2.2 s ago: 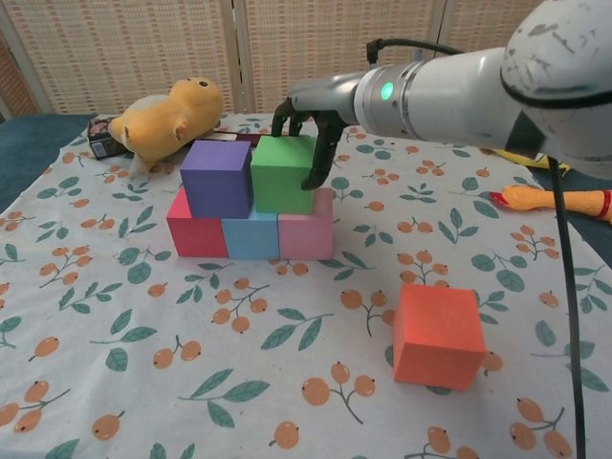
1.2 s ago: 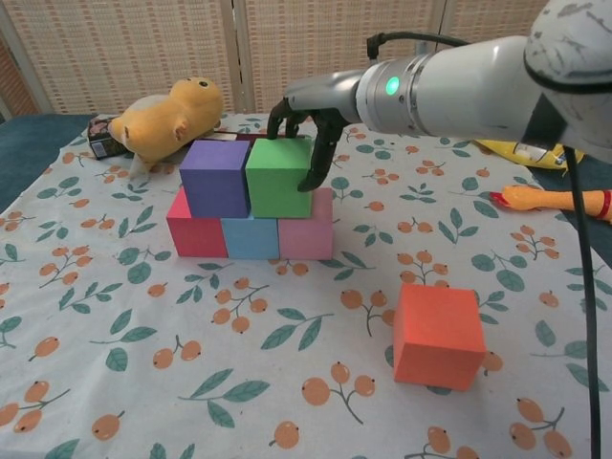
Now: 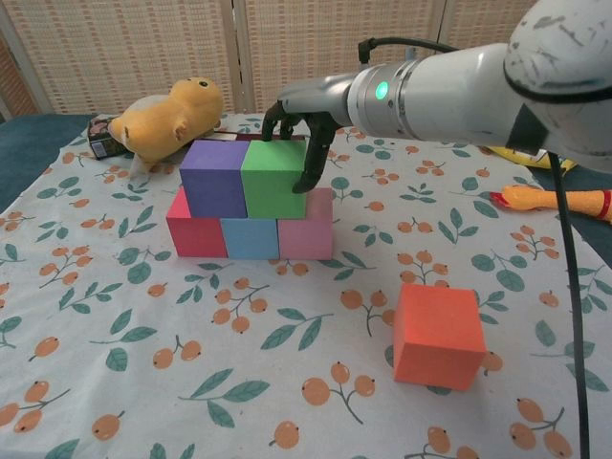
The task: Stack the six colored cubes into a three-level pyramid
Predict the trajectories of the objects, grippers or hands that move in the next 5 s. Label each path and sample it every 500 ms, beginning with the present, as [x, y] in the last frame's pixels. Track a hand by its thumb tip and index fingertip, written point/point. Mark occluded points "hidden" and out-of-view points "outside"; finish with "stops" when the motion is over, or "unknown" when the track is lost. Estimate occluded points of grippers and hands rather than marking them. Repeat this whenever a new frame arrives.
right robot hand: [295, 189]/[267, 141] [295, 189]/[264, 138] [299, 182]/[261, 115] [309, 169]/[267, 95] [358, 137]/[319, 95] [352, 152]/[315, 127] [340, 165]/[305, 143] [332, 170]/[298, 145] [332, 173]/[296, 146] [333, 177]/[297, 148] [333, 179]/[295, 149]
left robot hand: outside outside outside outside [0, 206]/[23, 161] [38, 218]/[86, 174] [77, 223]/[129, 180] [102, 225]/[152, 183] [108, 227]/[159, 185] stops

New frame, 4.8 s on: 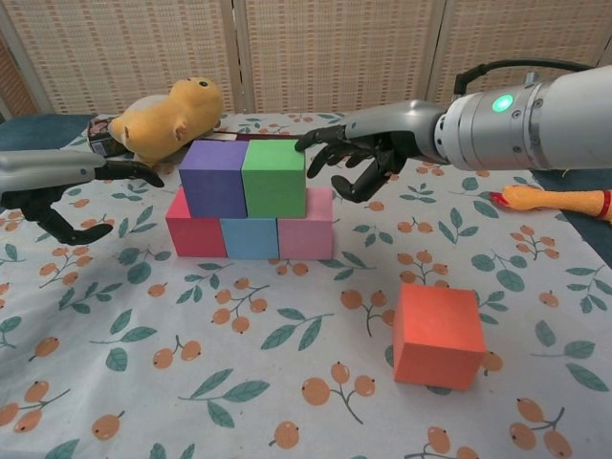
right robot hand: [334, 178]/[296, 148] [331, 180]/[294, 149] [359, 167]/[319, 139] [388, 180]/[348, 153] [382, 208]/[344, 182] [366, 224]/[331, 197] [357, 226]/[323, 199] [352, 227]/[317, 200] [349, 227]/[313, 200] [350, 227]/[314, 200] [383, 214]/[340, 182]
left robot hand: [111, 228]/[163, 186] [113, 229]/[164, 186] [79, 218]/[131, 173] [52, 240]/[102, 196] [63, 263]/[111, 221] [84, 268]/[131, 227] [94, 270]/[141, 229] [102, 270]/[150, 229] [112, 270]/[159, 229] [112, 268]/[159, 228] [75, 247]/[120, 204]

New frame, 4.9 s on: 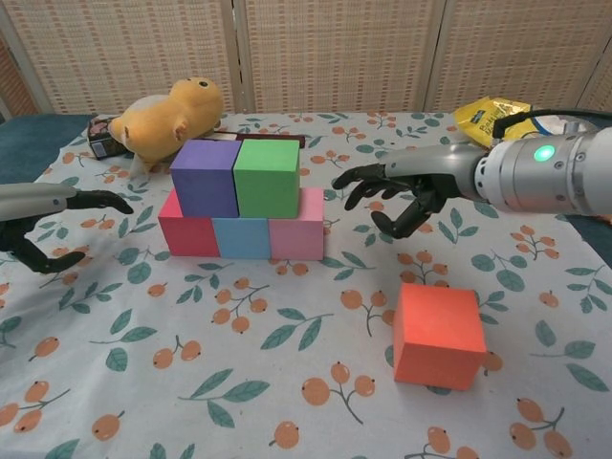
orange cube: [438, 337] [438, 337] [438, 337] [438, 337] [438, 337] [437, 336] [432, 305] [395, 202] [295, 114] [243, 104] [229, 115]
right robot hand: [374, 213]/[335, 186] [441, 218]/[378, 154] [498, 308]/[414, 205] [499, 369]/[414, 256] [482, 379]/[409, 275] [468, 375]/[407, 284] [453, 335]/[399, 254] [419, 225]/[362, 148] [315, 128]/[273, 61] [258, 114]/[228, 57] [242, 124]/[215, 73]
left robot hand: [83, 254]/[131, 212] [21, 196]/[49, 151] [0, 180]/[9, 134] [0, 184]/[5, 137] [0, 184]/[5, 137] [0, 184]/[4, 136] [0, 185]/[3, 138] outside [0, 193]/[23, 148] [0, 189]/[21, 143] [0, 184]/[16, 137]

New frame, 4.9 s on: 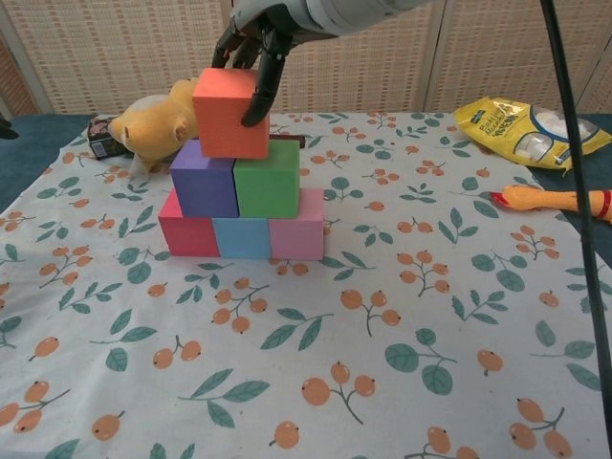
orange cube: [231, 113] [223, 121] [221, 122] [224, 124] [225, 125] [226, 123] [226, 123] [224, 120] [229, 120] stops
right robot hand: [245, 122]/[217, 71] [235, 129]/[208, 79] [232, 131]/[207, 81] [235, 133]/[210, 83] [235, 133]/[208, 84] [236, 130]/[207, 81] [236, 129]/[208, 81] [232, 125]/[208, 79] [236, 126]/[212, 80] stops
left robot hand: [0, 184]/[17, 136] [0, 186]/[14, 140] [0, 189]/[15, 144] [0, 192]/[20, 147] [0, 192]/[21, 147] [0, 192]/[23, 146] [0, 190]/[24, 144] [0, 186]/[22, 140] [0, 187]/[25, 142] [0, 189]/[25, 144] [0, 190]/[29, 145]

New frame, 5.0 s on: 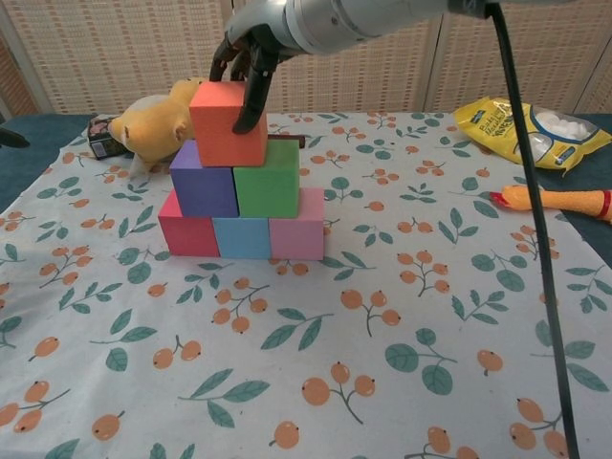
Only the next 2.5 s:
right robot hand: [236, 130]/[214, 84] [235, 136]/[212, 85] [238, 139]/[207, 71] [258, 101]/[228, 39] [333, 33]/[301, 0] outside

